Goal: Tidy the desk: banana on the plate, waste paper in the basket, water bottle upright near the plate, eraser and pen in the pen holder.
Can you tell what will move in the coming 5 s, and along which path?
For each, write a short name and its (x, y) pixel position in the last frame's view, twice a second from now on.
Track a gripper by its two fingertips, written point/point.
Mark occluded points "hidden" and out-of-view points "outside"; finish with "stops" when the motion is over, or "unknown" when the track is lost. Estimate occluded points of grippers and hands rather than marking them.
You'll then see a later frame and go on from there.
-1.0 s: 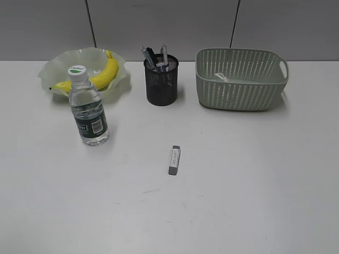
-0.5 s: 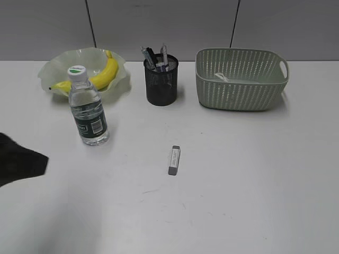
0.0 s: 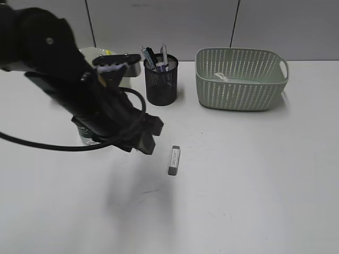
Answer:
grey and white eraser: (174, 160) (174, 160) (174, 160) (169, 159) (184, 105) (168, 41) (169, 44) (168, 66) (169, 71) stops
robot's left gripper: (131, 147)/(148, 149) (157, 149)/(177, 151) (165, 154)/(184, 156) (165, 163)/(177, 164) (180, 109)/(187, 110) (160, 33)/(167, 34) (168, 44)/(174, 44) (165, 59)/(174, 59) (153, 46)/(171, 47) (111, 3)/(135, 6) (27, 46)/(55, 50)

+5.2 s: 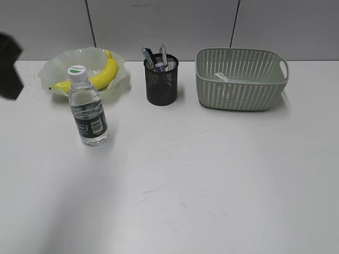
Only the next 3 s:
robot's left gripper: outside/(7, 91) outside stops

